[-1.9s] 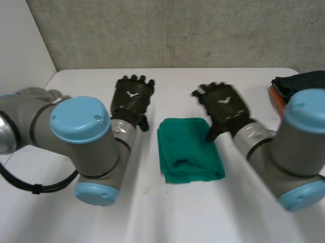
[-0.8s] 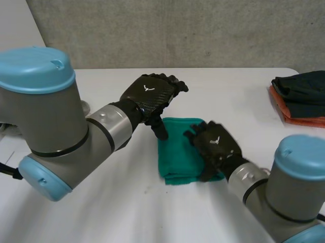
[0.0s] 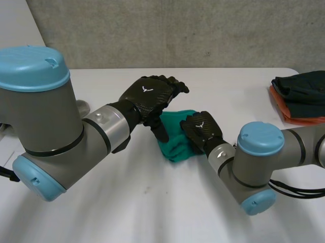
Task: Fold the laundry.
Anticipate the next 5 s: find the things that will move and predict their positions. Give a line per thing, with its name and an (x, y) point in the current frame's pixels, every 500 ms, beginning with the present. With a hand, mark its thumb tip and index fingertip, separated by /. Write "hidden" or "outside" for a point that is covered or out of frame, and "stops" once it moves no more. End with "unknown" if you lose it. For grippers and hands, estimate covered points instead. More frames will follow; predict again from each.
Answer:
green towel: (184, 135) (231, 117) (295, 69) (308, 77) (308, 81) stops
grey towel: (41, 112) (41, 112) (41, 112) (41, 112) (41, 112) (41, 112) (41, 112) (75, 99) (167, 141) (188, 152) (183, 145)
left robot hand: (166, 140)/(188, 92) (163, 138)/(185, 89) (161, 138)/(182, 89) (165, 140)/(186, 90) (175, 137)/(203, 77) (127, 89)/(141, 27) (55, 117)/(62, 80) (83, 94)/(89, 72) (148, 144)/(164, 103) (139, 153)/(151, 110) (165, 151)/(175, 115)
right robot hand: (193, 147)/(182, 127) (247, 114)/(236, 95) outside outside outside (228, 113)/(211, 58) (239, 161)/(219, 115) (247, 165)/(228, 122) (258, 150)/(245, 105) (262, 153)/(242, 110) (259, 156)/(225, 120)

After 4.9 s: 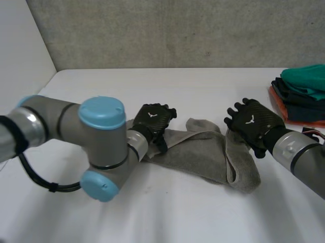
grey towel: (188, 152) (164, 117) (141, 82) (129, 70) (125, 87) (114, 91) (123, 96) (120, 100) (136, 117) (173, 143) (175, 142)
left robot hand: (165, 151)/(175, 115) outside outside outside (104, 21)/(111, 7) (90, 11)/(101, 0) (93, 20)/(102, 6) (90, 21)/(98, 6) (94, 48)/(102, 32) (108, 97)/(115, 82) (103, 96)/(106, 80)
right robot hand: (259, 156)/(225, 120) outside outside outside (200, 124)/(186, 92) (187, 113)/(179, 95) (207, 108)/(193, 76) (177, 137)/(165, 110) (184, 151)/(173, 125) (237, 150)/(220, 110) (254, 156)/(239, 126)

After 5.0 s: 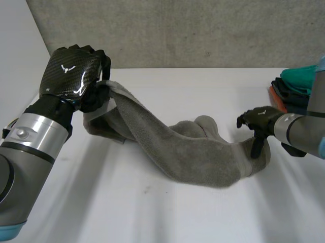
grey towel: (175, 142) (168, 84) (168, 83) (178, 134) (180, 143) (182, 139) (187, 140) (184, 145) (181, 149) (181, 150) (184, 149)
left robot hand: (103, 96)/(106, 80) (80, 34)/(84, 21) (85, 89)/(88, 75) (77, 148)/(84, 133) (89, 131)/(96, 115) (100, 133)/(108, 92) (103, 143)/(111, 101) (115, 140)/(126, 94) (128, 136)/(140, 87) (133, 143)/(141, 99) (128, 152)/(135, 112)
right robot hand: (254, 156)/(239, 126) (271, 46)/(267, 28) (256, 83)/(251, 63) (281, 142)/(270, 125) (278, 133)/(269, 116) (274, 140)/(265, 101) (285, 155)/(280, 142) (250, 153)/(239, 127) (215, 152)/(197, 113) (225, 167)/(209, 133) (240, 163)/(228, 144)

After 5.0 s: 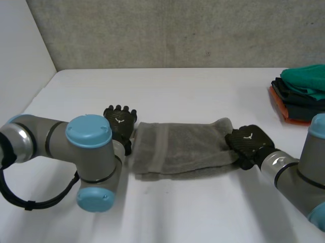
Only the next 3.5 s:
grey towel: (184, 149) (179, 152) (175, 154) (174, 155) (173, 155) (168, 146) (197, 134) (262, 45)
left robot hand: (128, 152)/(135, 112) (139, 146)/(147, 99) (150, 156)/(158, 108) (155, 177)/(164, 132) (160, 146)/(182, 92) (161, 138)/(186, 83) stops
right robot hand: (240, 163)/(228, 144) (214, 151)/(201, 114) (197, 153)/(185, 109) (196, 170)/(184, 131) (187, 189)/(168, 146) (177, 164)/(164, 136) (214, 139)/(205, 117) (277, 36)/(269, 14)

